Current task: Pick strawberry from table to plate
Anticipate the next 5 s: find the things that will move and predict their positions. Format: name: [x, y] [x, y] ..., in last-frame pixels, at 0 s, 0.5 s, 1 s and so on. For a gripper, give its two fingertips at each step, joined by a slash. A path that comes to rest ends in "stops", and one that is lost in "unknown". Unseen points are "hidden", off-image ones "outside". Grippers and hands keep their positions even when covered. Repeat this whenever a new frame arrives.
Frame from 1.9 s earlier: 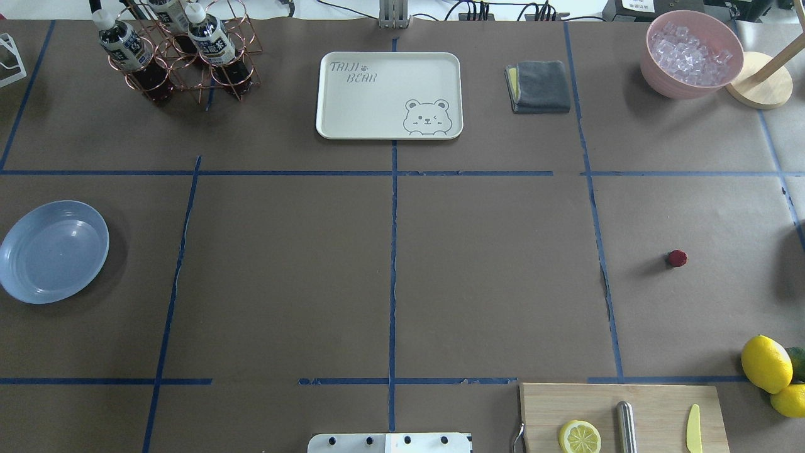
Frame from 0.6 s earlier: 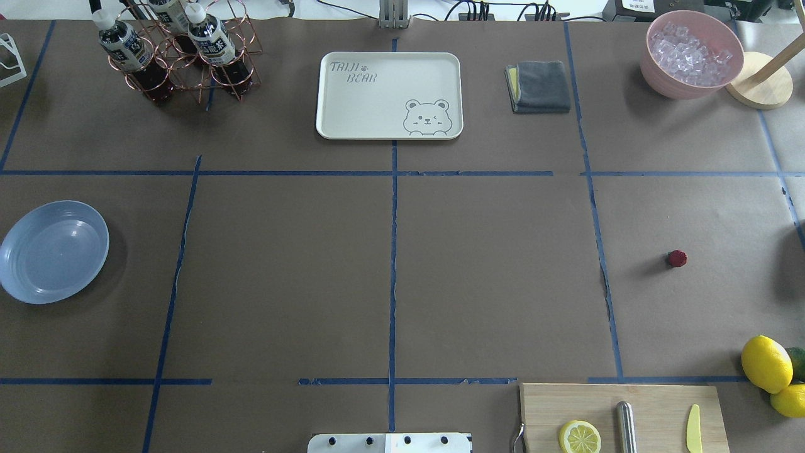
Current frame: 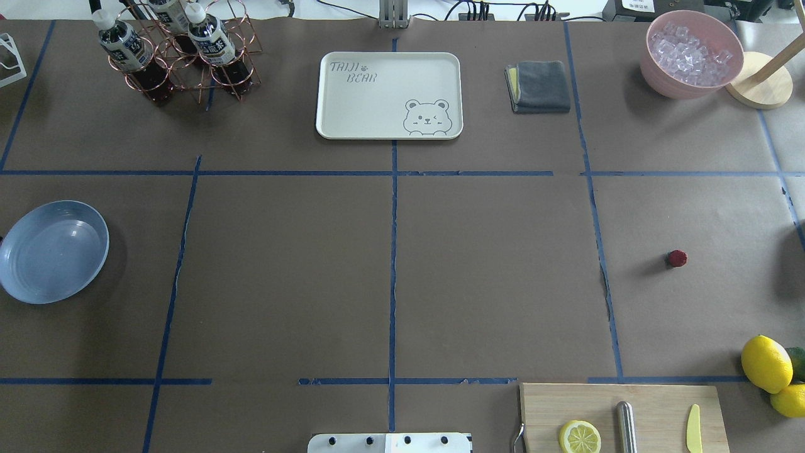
blue plate: [53, 252] [53, 252] [56, 253] [103, 235] [217, 229] [359, 254] [405, 276] stops
robot's left gripper: outside outside/[20, 251] [5, 242]/[22, 249] [47, 225]/[48, 226] [170, 213]/[172, 213] [319, 258]/[321, 257] [353, 276]/[356, 276] [351, 275]/[354, 275] [351, 272]/[370, 270] [345, 276]/[383, 268] [343, 277]/[383, 267]
robot's right gripper: outside outside outside outside outside outside outside outside outside [762, 243]/[799, 238] [684, 250]/[723, 245]

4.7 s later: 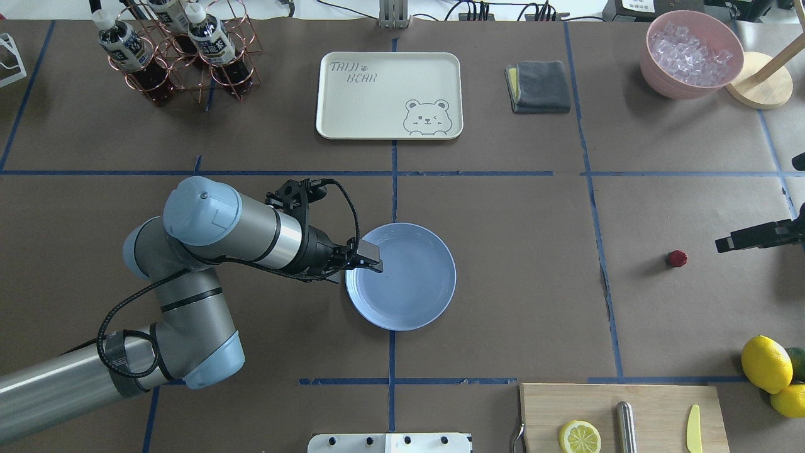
red strawberry: [677, 258] [677, 258] [677, 258] hidden hidden hidden [582, 244] [482, 251] [406, 273] hidden hidden
robot's left gripper: [344, 277]/[383, 267] [343, 277]/[384, 266] [343, 277]/[384, 266] [343, 274]/[384, 263] [343, 272]/[384, 260] [344, 272]/[385, 260] [340, 269]/[381, 257] [294, 231]/[333, 219] [228, 210]/[266, 205] [210, 204]/[249, 199] [209, 204]/[248, 198]
robot's right gripper: [716, 247]/[753, 243] [667, 256]/[707, 249] [664, 268]/[705, 260] [657, 265]/[694, 258] [659, 264]/[688, 259] [657, 258]/[671, 256] [577, 244]/[590, 246] [466, 248]/[481, 254] [397, 272]/[413, 278] stops

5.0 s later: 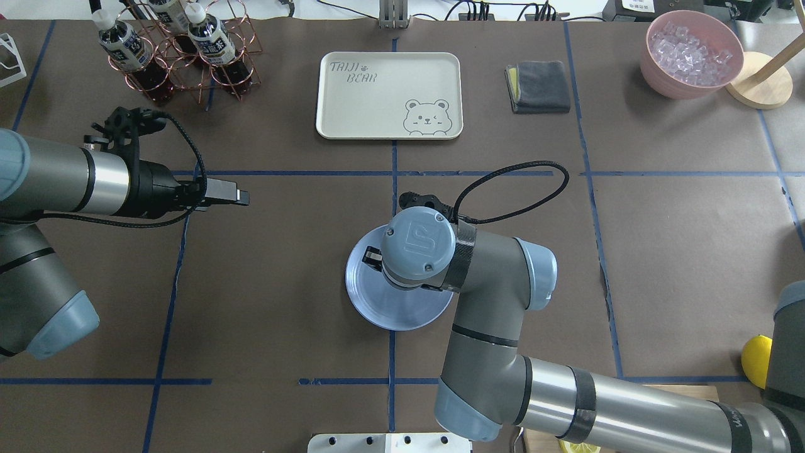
robot's left gripper: [209, 204]/[248, 198] [210, 205]/[249, 200] [211, 207]/[250, 201] [212, 207]/[251, 202] [213, 207]/[252, 202] [213, 207]/[252, 201] [212, 207]/[251, 202] [174, 206]/[214, 208] [59, 178]/[98, 198] outside outside
robot's right gripper: [392, 273]/[407, 278] [387, 265]/[403, 270] [386, 264]/[402, 270] [389, 265]/[404, 271] [393, 267]/[408, 273] [392, 269]/[410, 276] [383, 267]/[422, 282] [446, 248]/[495, 267] [578, 237]/[631, 244] [711, 214]/[765, 213] outside

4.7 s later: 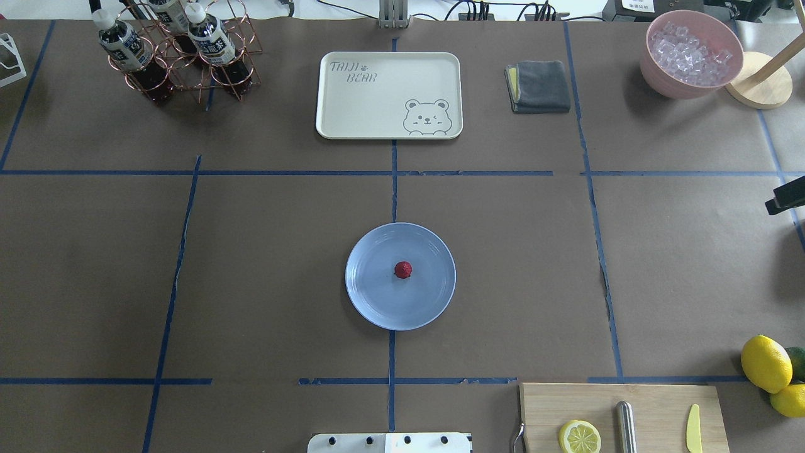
robot's right gripper: [770, 211]/outside outside outside outside outside outside stops

